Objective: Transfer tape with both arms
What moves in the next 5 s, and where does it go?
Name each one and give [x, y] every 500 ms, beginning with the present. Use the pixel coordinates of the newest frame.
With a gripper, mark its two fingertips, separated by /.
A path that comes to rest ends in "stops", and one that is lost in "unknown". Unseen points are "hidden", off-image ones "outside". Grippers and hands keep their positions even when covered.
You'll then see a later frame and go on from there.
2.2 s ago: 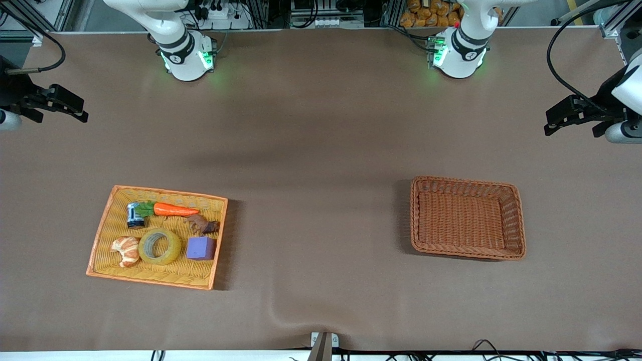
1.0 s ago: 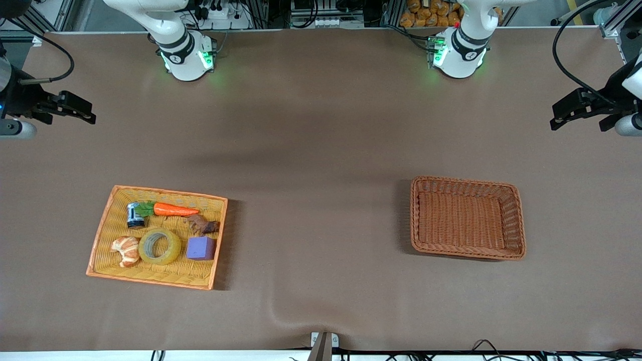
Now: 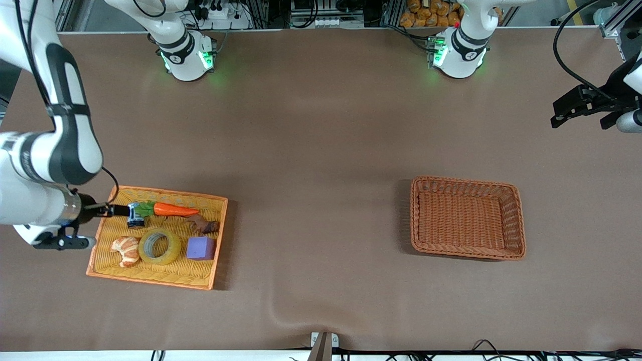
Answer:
yellow tape roll: [159, 247] [159, 247] [159, 247] [159, 247] [159, 247] [159, 246] [171, 244] [201, 237] [272, 226] [320, 221] [339, 220]
robot's left gripper: [555, 124]/[600, 125] [554, 123]/[599, 124] [551, 123]/[597, 124] [549, 120]/[594, 122] [544, 120]/[588, 121] [538, 120]/[583, 121] stops
robot's right gripper: [96, 213]/[127, 213] [114, 238]/[144, 230] [136, 243]/[164, 232] [148, 239]/[175, 226] [151, 241]/[176, 230] [165, 239]/[171, 236] [154, 243]/[161, 240] [211, 230]/[218, 228] [284, 219]/[291, 219] [332, 217]/[339, 217] [330, 216]/[351, 220]

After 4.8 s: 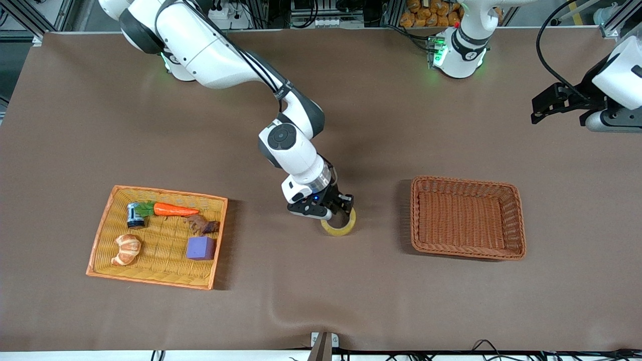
yellow tape roll: [338, 220] [340, 220] [340, 220] [340, 220] [340, 220] [340, 220] [342, 219] [363, 223] [427, 222] [458, 215] [465, 215]
robot's left gripper: [534, 120]/[579, 122] [534, 120]/[578, 121] [509, 136]/[551, 137] [400, 185]/[435, 181] [344, 216]/[372, 211] [341, 215]/[368, 211] [348, 213]/[360, 212] [364, 228]/[371, 227] [451, 216]/[458, 214] [465, 210]/[471, 208] [475, 213]/[483, 210]
robot's right gripper: [337, 212]/[349, 214] [300, 228]/[326, 236] [224, 224]/[255, 228] [142, 195]/[177, 191] [95, 171]/[133, 163] [61, 141]/[102, 135] [42, 125]/[82, 125] [30, 118]/[73, 117] [33, 123]/[78, 121] [39, 125]/[82, 123] [44, 127]/[86, 125]

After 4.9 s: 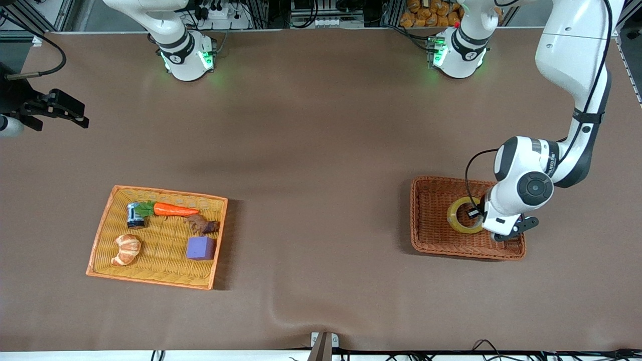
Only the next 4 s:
robot's left gripper: [475, 212]/[482, 209] [482, 216]/[504, 206] [517, 187]/[559, 179] [545, 166]/[588, 164] [557, 152]/[601, 148] [553, 143]/[596, 139] [550, 146]/[592, 144] [547, 146]/[588, 144] [550, 135]/[591, 133]

